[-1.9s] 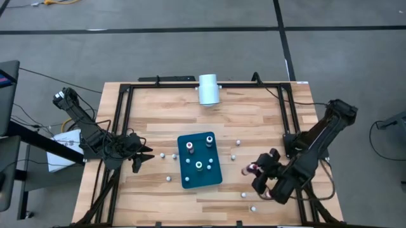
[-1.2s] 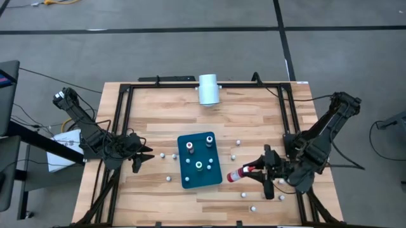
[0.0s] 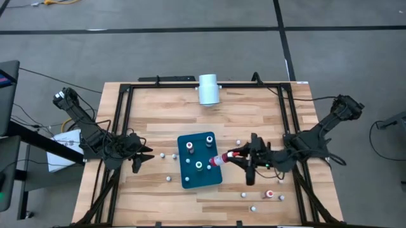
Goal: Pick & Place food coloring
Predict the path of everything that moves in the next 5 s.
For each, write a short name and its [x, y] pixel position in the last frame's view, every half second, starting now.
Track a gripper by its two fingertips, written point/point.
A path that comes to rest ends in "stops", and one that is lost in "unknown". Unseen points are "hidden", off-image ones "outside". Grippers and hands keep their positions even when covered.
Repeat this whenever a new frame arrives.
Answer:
red food coloring bottle: [222, 159] [209, 150] [201, 148] [197, 149] [197, 150] [197, 151] [198, 151] [200, 150] stops
robot's right gripper: [227, 157]/[228, 152] [213, 149]/[215, 144] [202, 147]/[204, 142] [201, 147]/[203, 143] [202, 146]/[204, 141] [201, 151]/[203, 147] [199, 151]/[201, 146] stops

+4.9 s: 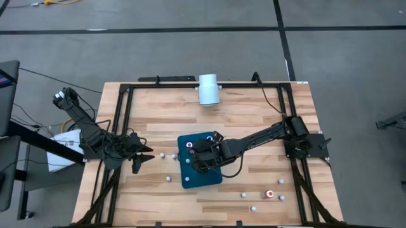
robot's right gripper: [199, 149]/[202, 145] [199, 148]/[202, 144] [199, 149]/[202, 145] [199, 149]/[202, 144] [199, 150]/[203, 144] [199, 149]/[203, 144] [198, 151]/[205, 142] [195, 149]/[202, 139] [213, 150]/[221, 139] [228, 169]/[235, 156] [250, 174]/[254, 159]

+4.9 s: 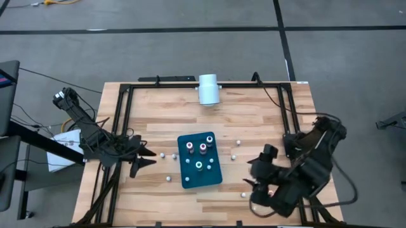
robot's left gripper: [157, 155]/[157, 162] [157, 157]/[157, 163] [157, 157]/[157, 163] [158, 153]/[158, 159] [158, 155]/[158, 160] [158, 155]/[158, 160] [158, 150]/[159, 155] stops
robot's right gripper: [244, 177]/[248, 162] [268, 164]/[272, 151] [284, 174]/[287, 161] [286, 191]/[289, 179] [281, 183]/[285, 172] [283, 168]/[287, 156] [282, 164]/[283, 153] [279, 178]/[277, 167] [274, 188]/[272, 178] [273, 194]/[271, 183] [278, 196]/[276, 187]

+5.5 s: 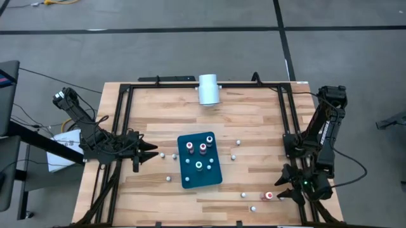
orange food coloring bottle: [266, 196] [266, 196] [266, 196] [266, 196] [266, 196] [265, 196] [264, 195] [263, 194] [262, 193] [260, 191] [257, 190]
robot's left gripper: [158, 147]/[159, 153] [158, 148]/[159, 153] [158, 147]/[159, 153] [163, 149]/[164, 155] [170, 151]/[170, 157] stops
robot's right gripper: [278, 196]/[275, 186] [276, 195]/[273, 185] [274, 194]/[272, 184] [275, 195]/[273, 184] [277, 197]/[274, 187] [271, 195]/[269, 184] [272, 198]/[269, 187] [268, 203]/[265, 192] [261, 199]/[259, 188] [259, 196]/[258, 188] [256, 191]/[255, 187]

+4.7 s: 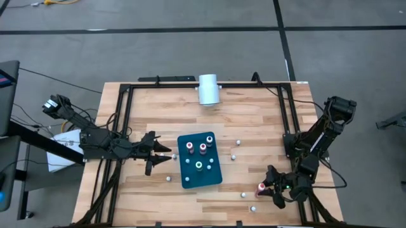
orange food coloring bottle: [259, 190] [255, 191] [237, 186] [222, 169] [215, 170] [211, 177] [213, 174] [211, 179] stops
robot's left gripper: [172, 151]/[172, 158] [172, 151]/[172, 157] [168, 147]/[167, 154] [162, 154]/[159, 160] [162, 154]/[159, 161] [159, 156]/[156, 162] stops
robot's right gripper: [258, 193]/[258, 188] [253, 194]/[252, 189] [236, 193]/[235, 188] [218, 171]/[218, 165] [202, 173]/[203, 167] [208, 180]/[208, 175] [210, 176]/[211, 171] [208, 179]/[210, 174] [207, 179]/[209, 174] [208, 179]/[210, 174] [210, 182]/[213, 176]

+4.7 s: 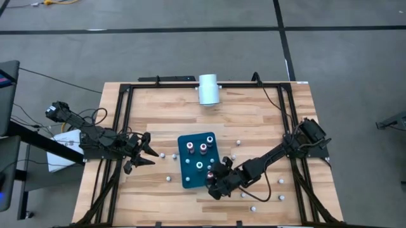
robot's right gripper: [209, 181]/[211, 175] [210, 182]/[213, 176] [210, 182]/[213, 175] [209, 183]/[213, 174] [209, 184]/[213, 174] [208, 184]/[212, 174] [209, 182]/[213, 172] [223, 176]/[226, 165] [245, 168]/[251, 159] [250, 164]/[257, 155] [251, 167]/[258, 158]

